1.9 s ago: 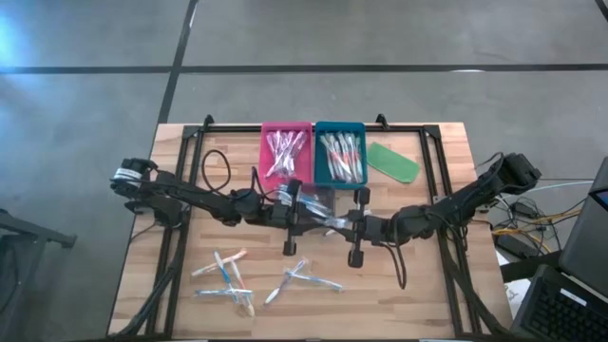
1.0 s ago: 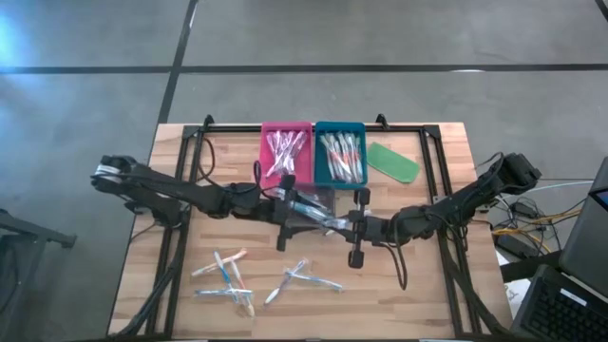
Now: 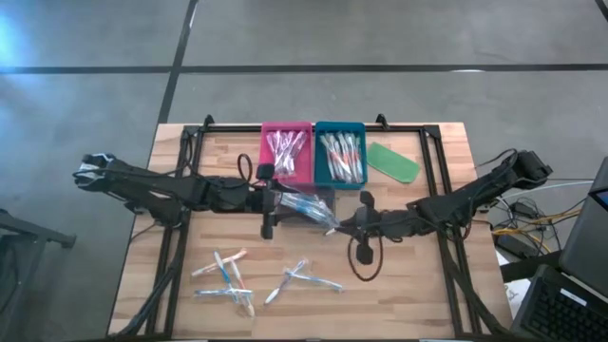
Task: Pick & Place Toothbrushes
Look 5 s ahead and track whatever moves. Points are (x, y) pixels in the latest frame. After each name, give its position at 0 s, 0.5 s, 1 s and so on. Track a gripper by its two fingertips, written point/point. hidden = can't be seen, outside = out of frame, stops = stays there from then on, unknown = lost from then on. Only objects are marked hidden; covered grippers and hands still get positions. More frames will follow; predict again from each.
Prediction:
blue wrapped toothbrush: (325, 219) (329, 233) (325, 240) (325, 234) (325, 234) (323, 233) (322, 232) (321, 231) (314, 219) (307, 206) (307, 206)
robot's left gripper: (299, 191)/(299, 210) (298, 201)/(297, 218) (301, 209)/(298, 226) (310, 224)/(305, 240) (317, 224)/(313, 238) (316, 223)/(314, 232) (315, 227)/(314, 229) (313, 227)/(313, 229) (302, 214)/(302, 216) (294, 200)/(294, 201) (295, 200)/(294, 201)
robot's right gripper: (335, 227)/(335, 226) (339, 242)/(339, 241) (344, 248)/(344, 247) (340, 240)/(340, 239) (338, 241)/(338, 239) (338, 240)/(338, 239) (338, 240)/(338, 239) (337, 243)/(337, 237) (344, 238)/(346, 223) (356, 217)/(359, 200) (360, 209)/(364, 190)

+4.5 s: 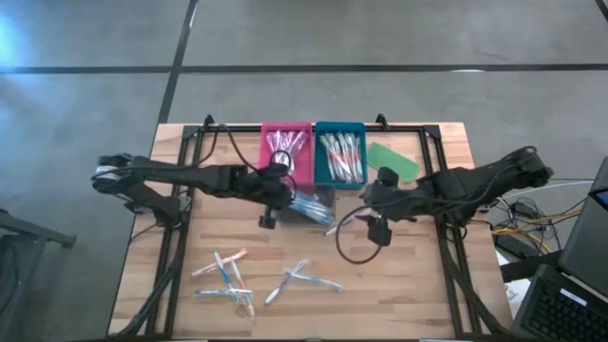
robot's left gripper: (294, 200)/(294, 201) (295, 200)/(294, 201) (296, 201)/(295, 203) (297, 198)/(294, 205) (294, 185)/(292, 197) (281, 174)/(280, 188) (265, 195)/(262, 210) (257, 227)/(253, 239) (253, 233)/(250, 245) stops
robot's right gripper: (356, 217)/(359, 200) (360, 209)/(364, 190) (360, 208)/(364, 192) (360, 209)/(364, 191) (361, 209)/(364, 192) (361, 209)/(365, 193) (363, 212)/(365, 193) (369, 216)/(369, 201) (364, 214)/(365, 202) (354, 223)/(355, 211) (351, 229)/(351, 220)

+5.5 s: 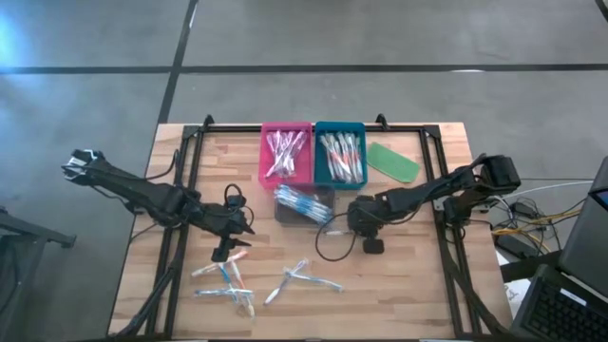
pink wrapped toothbrush: (351, 231) (341, 233) (331, 236) (321, 226) (312, 230) (312, 228) (312, 226) (314, 209) (308, 167) (295, 136) (288, 133)
robot's left gripper: (254, 233)/(251, 245) (256, 234)/(253, 245) (264, 234)/(261, 245) (279, 231)/(279, 240) (288, 238)/(288, 246) (301, 242)/(301, 249) (300, 246)/(300, 247) (302, 238)/(302, 239) (304, 191)/(304, 192) (295, 158)/(296, 158) (289, 149)/(289, 148)
robot's right gripper: (358, 234)/(358, 234) (367, 249)/(367, 248) (348, 240)/(348, 239) (325, 221)/(324, 221) (315, 225)/(314, 225) (315, 224)/(315, 224) (315, 223)/(315, 223) (315, 223)/(315, 223) (334, 214)/(335, 209) (356, 198)/(363, 189) (357, 194)/(364, 185)

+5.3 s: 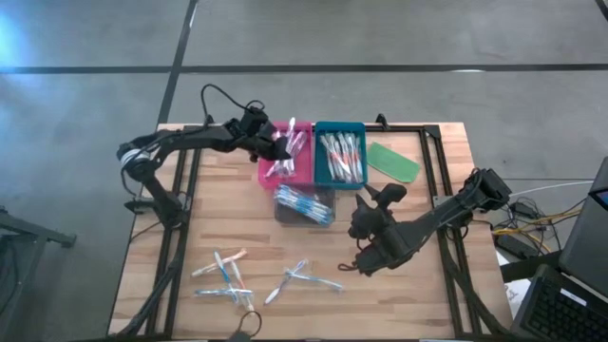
robot's left gripper: (289, 157)/(290, 157) (288, 160)/(289, 159) (286, 161)/(290, 160) (287, 161)/(291, 159) (282, 145)/(284, 144) (261, 132)/(260, 133) (239, 130)/(235, 136) (247, 145)/(244, 155) (248, 170)/(244, 183) (258, 180)/(253, 191) (268, 185)/(264, 196)
robot's right gripper: (358, 194)/(365, 185) (358, 194)/(365, 185) (358, 194)/(365, 185) (357, 193)/(364, 184) (353, 186)/(358, 180) (338, 183)/(341, 178) (313, 199)/(315, 192) (309, 228)/(309, 217) (317, 258)/(316, 247) (324, 279)/(323, 272) (325, 280)/(325, 272)

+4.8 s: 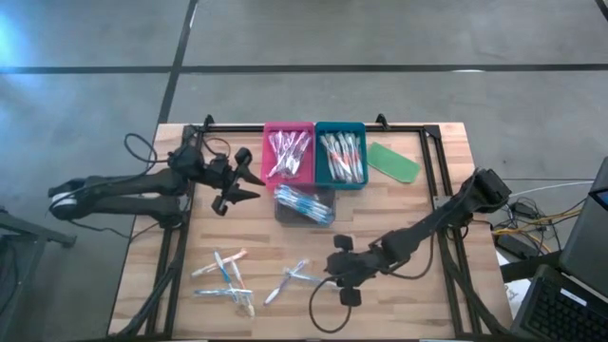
blue wrapped toothbrush: (314, 279) (314, 279) (314, 277) (320, 277) (325, 267) (324, 256) (322, 251) (319, 245) stops
robot's left gripper: (265, 183)/(260, 194) (269, 186)/(264, 196) (269, 188)/(264, 198) (269, 188)/(264, 198) (271, 194)/(265, 201) (280, 220)/(276, 224) (298, 241)/(294, 245) (310, 251)/(308, 255) stops
robot's right gripper: (324, 279)/(324, 272) (322, 284)/(322, 274) (322, 284)/(323, 274) (330, 277)/(330, 276) (338, 272)/(338, 271) (329, 237)/(328, 237) (326, 238)/(326, 238) (325, 238)/(325, 238) (324, 235)/(324, 235) (324, 233)/(323, 234) (337, 253)/(335, 253)

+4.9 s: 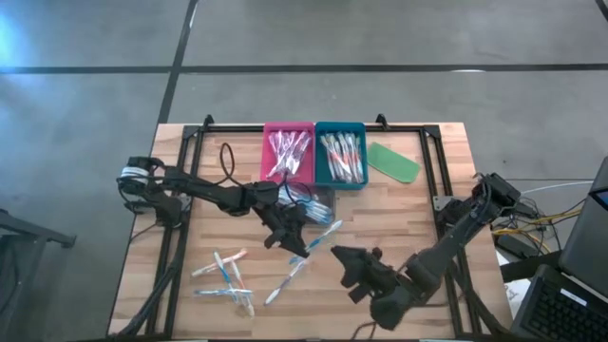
blue wrapped toothbrush: (316, 242) (317, 237) (320, 224) (318, 217) (315, 215) (313, 214) (310, 213) (310, 213) (311, 208) stops
robot's left gripper: (308, 256)/(308, 256) (312, 251)/(310, 252) (326, 230)/(326, 232) (330, 221)/(330, 223) (330, 219)/(329, 221) (328, 225)/(327, 227) (326, 223)/(326, 225) (327, 222)/(326, 226) (322, 213)/(318, 230) (316, 211)/(311, 228) (323, 217)/(318, 227)
robot's right gripper: (335, 245)/(332, 246) (350, 265)/(351, 262) (350, 246)/(352, 242) (345, 232)/(353, 221) (338, 244)/(345, 230) (322, 233)/(328, 219) (317, 226)/(321, 217) (318, 221)/(318, 220) (331, 220)/(331, 219) (352, 243)/(352, 243) (350, 236)/(350, 235)

